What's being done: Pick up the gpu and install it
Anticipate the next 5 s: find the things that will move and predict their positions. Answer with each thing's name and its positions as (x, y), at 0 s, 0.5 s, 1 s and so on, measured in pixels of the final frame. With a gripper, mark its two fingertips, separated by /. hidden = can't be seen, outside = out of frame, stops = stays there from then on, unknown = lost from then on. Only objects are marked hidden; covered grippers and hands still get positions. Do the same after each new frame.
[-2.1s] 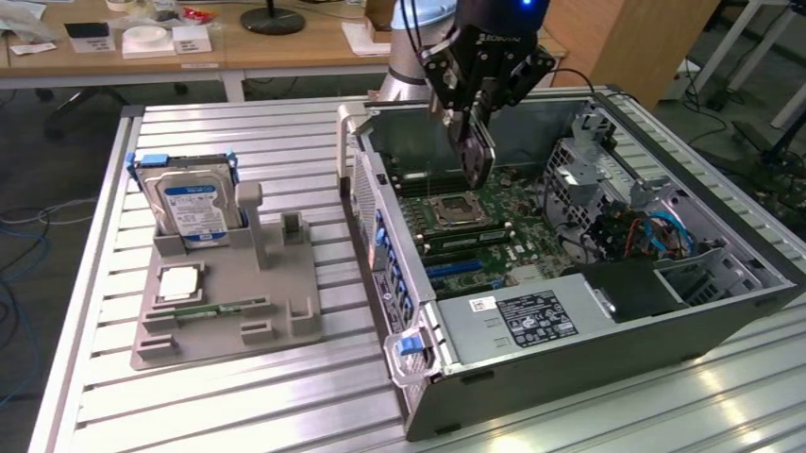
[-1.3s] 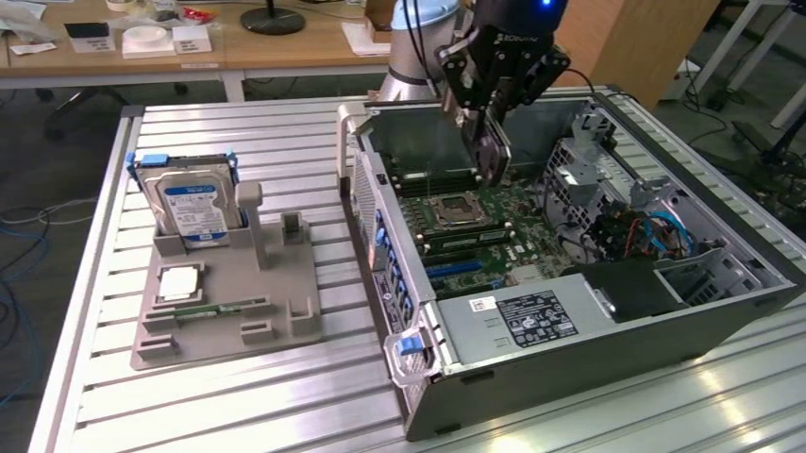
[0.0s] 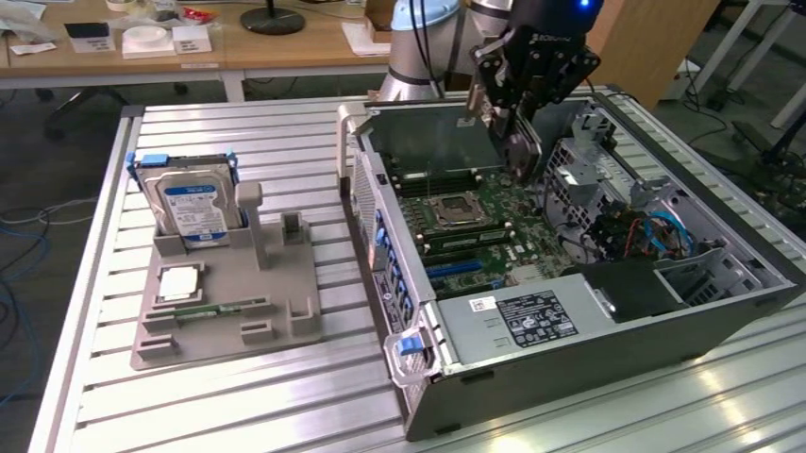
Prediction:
graphics card: (511, 128) (521, 128) (527, 127) (528, 127) (529, 126) (532, 126) (539, 125) (546, 125) (554, 124) (564, 123) (571, 121)
black two-finger gripper: (506, 131)/(521, 128) (516, 130)/(532, 128) (523, 130)/(538, 127) (525, 130)/(540, 127) (526, 130)/(542, 127) (529, 130)/(544, 127) (537, 129)/(552, 127) (544, 129)/(559, 126) (553, 128)/(568, 126) (564, 127)/(579, 125) (572, 126)/(587, 123)

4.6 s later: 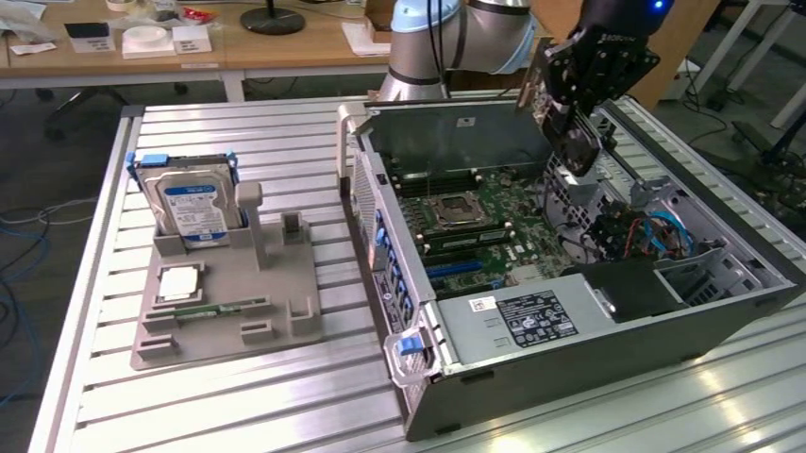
graphics card: (565, 122) (573, 121) (579, 121) stops
black two-finger gripper: (565, 127)/(581, 125) (574, 126)/(588, 123) (581, 124)/(595, 122) (585, 124)/(599, 121) (590, 123)/(604, 121) (589, 125)/(603, 122) stops

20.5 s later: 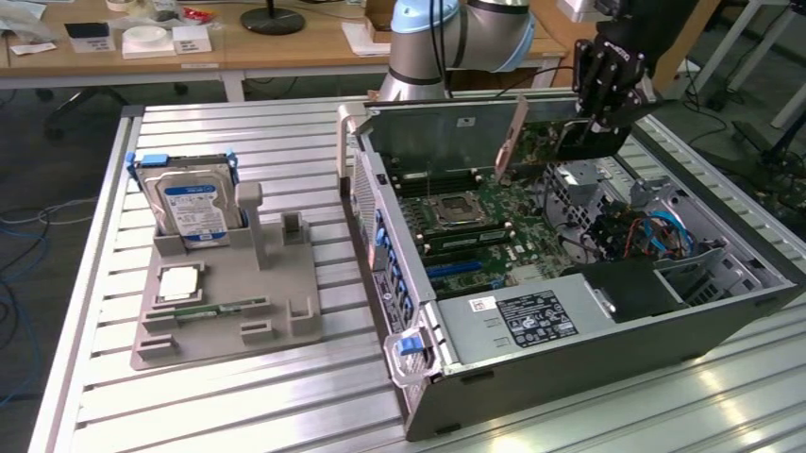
graphics card: (563, 140) (562, 142) (561, 144) (560, 145) (559, 147) (558, 149) (557, 153) (553, 156) (550, 159) stops
black two-finger gripper: (597, 132)/(589, 125) (595, 135)/(588, 128) (594, 138)/(586, 130) (593, 140)/(586, 132) (592, 141)/(585, 134) (592, 144)/(584, 137) (590, 148)/(582, 140) (586, 151)/(579, 143) (583, 154)/(575, 147) stops

